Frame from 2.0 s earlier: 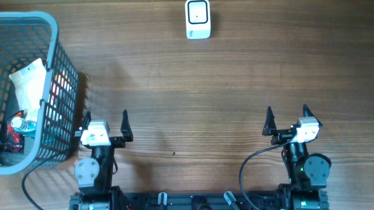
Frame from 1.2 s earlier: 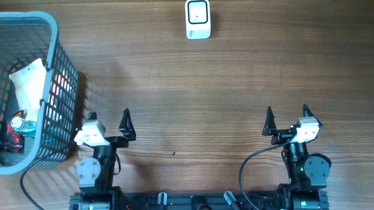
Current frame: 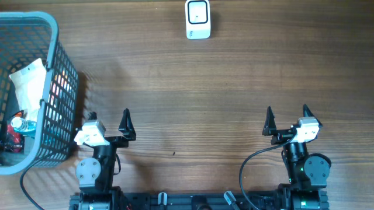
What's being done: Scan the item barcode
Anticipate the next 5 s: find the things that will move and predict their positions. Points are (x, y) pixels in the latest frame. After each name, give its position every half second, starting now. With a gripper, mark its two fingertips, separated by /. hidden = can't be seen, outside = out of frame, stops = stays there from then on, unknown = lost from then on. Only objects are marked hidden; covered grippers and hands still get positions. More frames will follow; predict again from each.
blue mouthwash bottle: (25, 126) (25, 126) (25, 126) (25, 126) (25, 126) (25, 126) (25, 126) (25, 126) (22, 119) (15, 100) (8, 82)
robot's left gripper: (97, 113)/(126, 110) (97, 113)/(125, 109) (109, 103)/(138, 111) (77, 101)/(114, 101) (40, 73)/(80, 54) outside outside/(1, 99) (15, 142)/(24, 110) (30, 136)/(35, 116) (32, 130)/(33, 123) outside

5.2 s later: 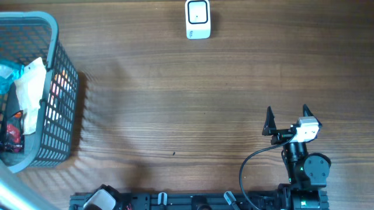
blue mouthwash bottle: (5, 75) (84, 60) (164, 74) (192, 76) (201, 66) stops
robot's left gripper: outside (74, 66)/(78, 59) (167, 73)/(174, 69) (195, 74)/(202, 71) (193, 66)/(200, 64) (187, 67)/(211, 60) (194, 61)/(213, 55) (196, 55)/(216, 49) (119, 31)/(144, 14) outside outside/(8, 79)

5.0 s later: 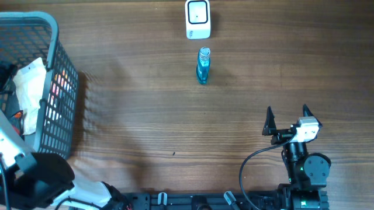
white pouch: (32, 94) (32, 94) (32, 94) (33, 95) (29, 86) (21, 72) (56, 59) (129, 65) (153, 84) (159, 86) (164, 88)
robot's left gripper: outside/(8, 79) (14, 106)/(37, 81) (28, 114)/(49, 92) (37, 115)/(54, 97) (46, 108)/(47, 108) (26, 82)/(26, 82) (45, 51)/(45, 51) (139, 77)/(139, 77) (167, 93)/(167, 93) (156, 95)/(177, 86) (70, 57)/(101, 33)

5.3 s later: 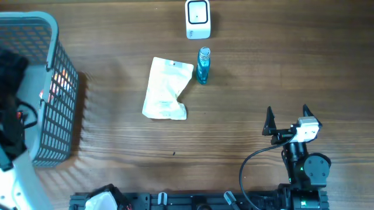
small red and white pack: (51, 92) (51, 92) (51, 92) (51, 92) (51, 92) (51, 92) (51, 92) hidden (146, 46) (215, 70) hidden
robot's left gripper: outside (3, 103)/(15, 71) (30, 93)/(45, 72) (43, 90)/(60, 75) (48, 95)/(59, 86) (56, 97)/(59, 94) (45, 87)/(45, 87) (34, 45)/(34, 45) (153, 49)/(154, 49) (225, 78)/(226, 78) (235, 82)/(236, 82)

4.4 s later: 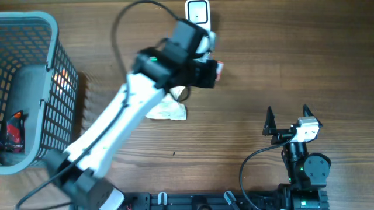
small red and white pack: (215, 70) hidden hidden hidden (233, 92) stops
robot's left gripper: (215, 75)/(215, 75) (235, 83)/(235, 83) (228, 77)/(249, 81) (231, 78)/(248, 81) (233, 78)/(249, 82) (210, 46)/(236, 50) outside/(25, 36) (6, 92)/(22, 61) (36, 97)/(52, 73) (52, 91)/(71, 71) (57, 92)/(72, 78)

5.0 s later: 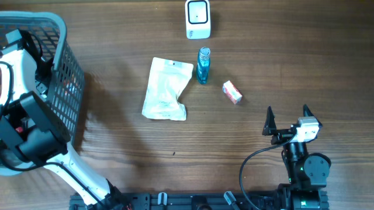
white pouch: (167, 89) (167, 89) (167, 89) (167, 89) (167, 89) (166, 87) (164, 86) (158, 83) (156, 83) stops
small orange pack: (65, 83) (65, 83) (60, 78) (107, 68) (141, 64) (156, 70) (170, 76) (174, 72) (175, 76) (176, 81) (178, 87)
robot's left gripper: (57, 92)/(72, 78) (65, 89)/(71, 84) (56, 79)/(56, 79) (51, 45)/(51, 45) (155, 79)/(156, 79) (171, 88)/(171, 88) (175, 78)/(175, 78) (168, 69)/(168, 69) (170, 83)/(188, 75) (170, 69)/(186, 61) (165, 59)/(177, 53)

